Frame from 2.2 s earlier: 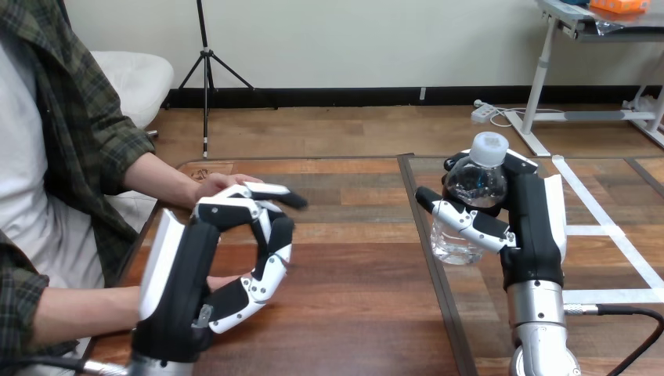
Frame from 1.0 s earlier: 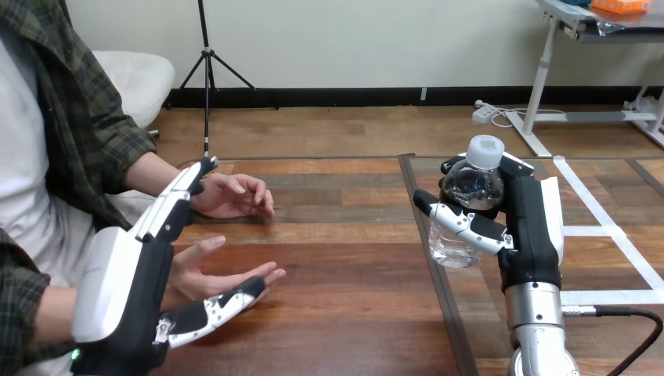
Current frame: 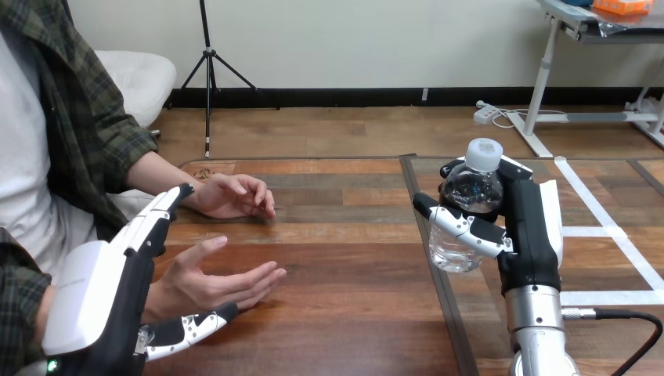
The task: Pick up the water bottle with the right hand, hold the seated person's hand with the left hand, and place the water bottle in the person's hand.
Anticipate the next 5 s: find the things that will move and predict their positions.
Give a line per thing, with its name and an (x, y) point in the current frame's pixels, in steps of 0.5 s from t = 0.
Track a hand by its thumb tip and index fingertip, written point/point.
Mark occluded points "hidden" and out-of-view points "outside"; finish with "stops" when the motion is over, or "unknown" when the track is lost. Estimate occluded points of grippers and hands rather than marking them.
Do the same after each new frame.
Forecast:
left robot hand: (237, 308)/(192, 187) (241, 303)/(189, 184) (241, 305)/(191, 187) (232, 318)/(191, 199) (229, 324)/(193, 209) (225, 330)/(196, 218) (214, 335)/(184, 225) (203, 339)/(173, 232) (196, 340)/(169, 238) (189, 343)/(164, 242) (181, 347)/(159, 248)

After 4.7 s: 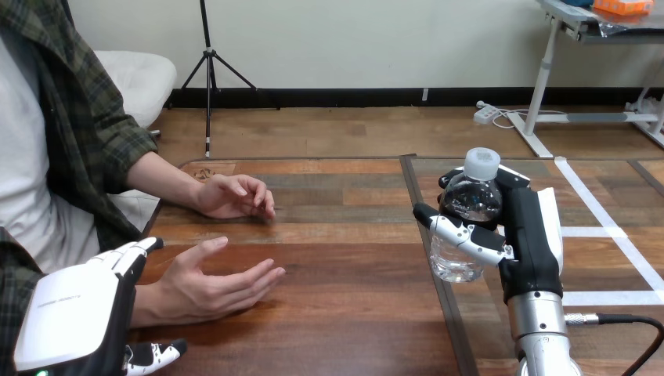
left robot hand: (186, 345)/(162, 243) (178, 349)/(158, 251) (177, 343)/(160, 249) (176, 336)/(163, 247) (172, 334)/(163, 246) (171, 335)/(163, 246) (174, 335)/(167, 248) (175, 333)/(169, 248) (176, 329)/(170, 248) (177, 328)/(171, 255) (178, 329)/(172, 266)
human hand on the right: (227, 240)/(273, 261) (227, 240)/(273, 261) (228, 240)/(274, 261) (228, 241)/(275, 261) (229, 241)/(275, 261) (231, 241)/(276, 261) (234, 242)/(278, 261) (236, 242)/(280, 260) (237, 242)/(280, 259) (238, 243)/(281, 258) (243, 244)/(283, 256)

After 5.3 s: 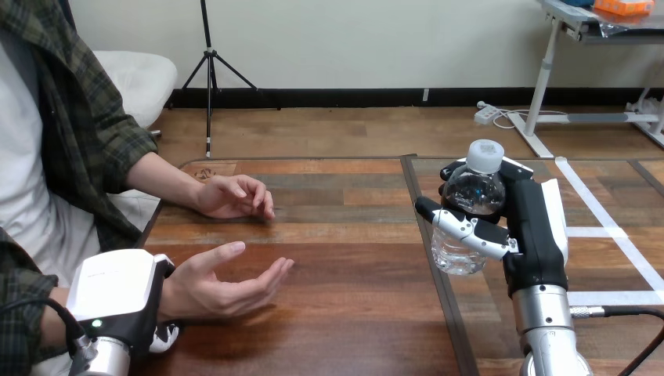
left robot hand: (178, 329)/(173, 268) (178, 329)/(173, 272) (179, 329)/(174, 274) (184, 327)/(176, 274) (188, 325)/(177, 274) (192, 323)/(178, 273) (194, 322)/(177, 270) (196, 322)/(178, 268) (198, 323)/(178, 265) (207, 317)/(184, 260) (215, 312)/(190, 256)
human hand on the right: (245, 245)/(285, 259) (245, 247)/(284, 258) (247, 247)/(285, 257) (249, 244)/(288, 253) (252, 241)/(290, 249) (251, 238)/(294, 246) (247, 235)/(296, 245) (242, 235)/(293, 244) (239, 235)/(290, 243) (244, 229)/(293, 235) (252, 224)/(300, 231)

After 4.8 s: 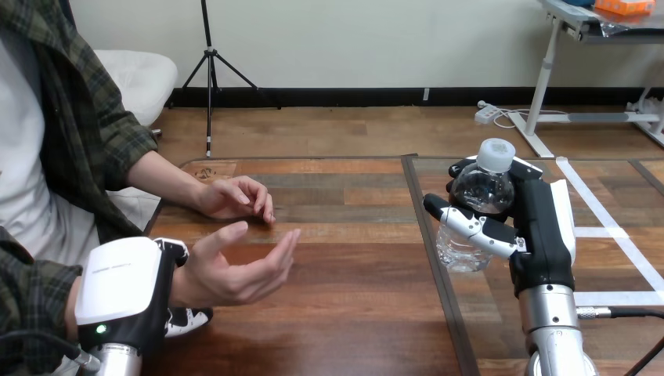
clear water bottle: (477, 208) (473, 199) (469, 191) (464, 184) (457, 183) (449, 182) (442, 180) (433, 179) (420, 183) (409, 190) (400, 197)
left robot hand: (212, 313)/(187, 257) (221, 312)/(196, 255) (230, 311)/(205, 254) (240, 311)/(214, 252) (251, 311)/(226, 251) (262, 311)/(238, 250) (273, 312)/(250, 250) (280, 315)/(259, 252) (288, 316)/(268, 253) (294, 318)/(274, 254) (299, 320)/(278, 256)
right robot hand: (426, 198)/(451, 171) (422, 192)/(447, 163) (417, 185)/(442, 155) (411, 180)/(436, 148) (404, 180)/(428, 148) (397, 180)/(420, 147) (390, 179)/(412, 146) (380, 181)/(401, 146) (367, 188)/(387, 151) (356, 199)/(375, 160) (346, 212)/(364, 170)
human hand on the right: (247, 225)/(295, 231) (259, 223)/(307, 231) (271, 221)/(320, 231) (284, 219)/(333, 232) (299, 218)/(349, 233) (313, 216)/(365, 234) (328, 216)/(381, 237) (340, 220)/(394, 245) (350, 222)/(405, 250) (351, 219)/(413, 253) (347, 212)/(421, 255)

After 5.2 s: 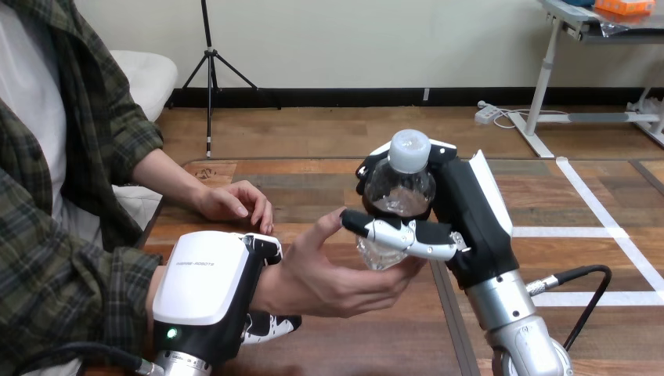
clear water bottle: (396, 200) (391, 210) (388, 218) (380, 225) (370, 231) (365, 234) (364, 236) (364, 236) (363, 235) (359, 237) (355, 235)
right robot hand: (342, 217)/(360, 173) (338, 231)/(352, 185) (336, 245)/(348, 197) (328, 257)/(341, 207) (314, 265)/(327, 214) (308, 270)/(321, 219) (305, 272)/(318, 220) (304, 272)/(317, 220) (305, 271)/(314, 217) (304, 279)/(303, 198) (304, 284)/(304, 158)
human hand on the right: (345, 210)/(424, 256) (346, 211)/(423, 263) (345, 217)/(422, 269) (341, 220)/(416, 275) (330, 222)/(405, 280) (325, 228)/(397, 282) (324, 233)/(393, 283) (324, 234)/(391, 284) (323, 232)/(390, 284) (320, 232)/(384, 285) (317, 231)/(379, 284)

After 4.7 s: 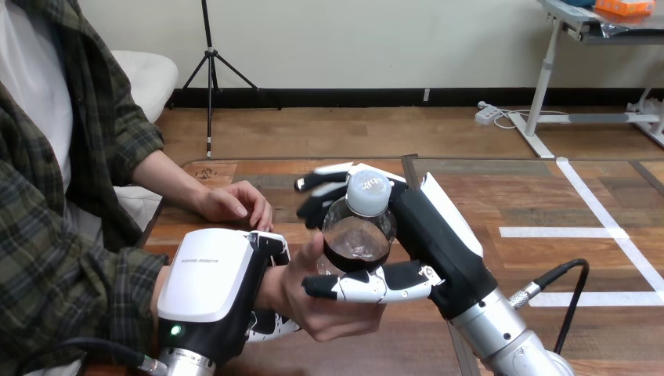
clear water bottle: (357, 238) (354, 234) (353, 239) (353, 242) (357, 251) (358, 254) (355, 254) (351, 255) (343, 259) (324, 253) (284, 235)
left robot hand: (303, 322)/(287, 258) (302, 321)/(286, 256) (305, 324)/(294, 249) (310, 329)/(310, 234) (331, 345)/(315, 211) (351, 354)/(327, 198) (371, 359)/(344, 190) (381, 357)/(353, 179) (378, 346)/(350, 164) (365, 331)/(334, 140) (334, 313)/(318, 125)
right robot hand: (304, 284)/(297, 186) (304, 285)/(309, 140) (305, 288)/(320, 131) (304, 291)/(321, 129) (304, 291)/(321, 130) (305, 290)/(322, 128) (306, 288)/(324, 126) (314, 274)/(338, 117) (333, 243)/(367, 97) (358, 207)/(390, 87) (392, 183)/(403, 86)
human hand on the right: (319, 233)/(381, 286) (315, 230)/(378, 284) (317, 235)/(376, 287) (317, 240)/(376, 290) (324, 252)/(381, 295) (326, 258)/(380, 296) (325, 261)/(373, 295) (324, 265)/(366, 291) (322, 270)/(359, 285) (305, 265)/(338, 272) (266, 249)/(297, 256)

